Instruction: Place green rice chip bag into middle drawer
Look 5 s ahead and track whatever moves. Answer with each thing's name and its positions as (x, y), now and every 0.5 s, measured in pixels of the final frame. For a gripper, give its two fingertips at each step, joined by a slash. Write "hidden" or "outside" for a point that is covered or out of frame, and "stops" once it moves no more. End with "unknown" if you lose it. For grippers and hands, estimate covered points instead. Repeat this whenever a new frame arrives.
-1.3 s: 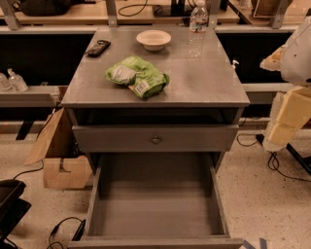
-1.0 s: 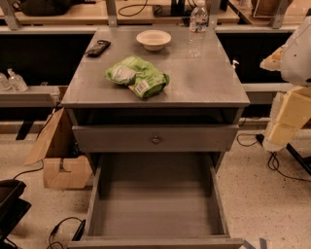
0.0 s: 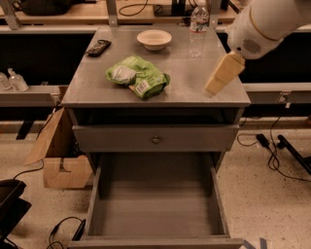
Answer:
robot gripper: (207, 94)/(225, 32) (190, 83)/(208, 30) (168, 80)/(187, 35) (149, 82)/(167, 43) (138, 85)/(156, 47) (127, 88)/(145, 52) (123, 90)/(139, 56) (125, 89)/(135, 67) (125, 87)/(132, 72) (125, 85)/(130, 73) (125, 81)/(130, 71)

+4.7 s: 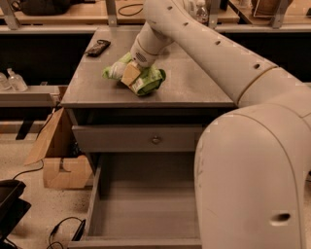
green rice chip bag: (135, 73) (140, 72) (153, 76) (162, 81) (164, 84) (163, 112) (168, 160) (167, 177) (164, 186) stops
robot gripper: (124, 84)/(130, 74) (129, 83)/(134, 72) (139, 87)/(145, 76) (148, 91)/(154, 81) (150, 95)/(155, 84) (149, 120)/(153, 110) (154, 166)/(156, 157) (154, 183)/(157, 173) (152, 191)/(155, 182) stops

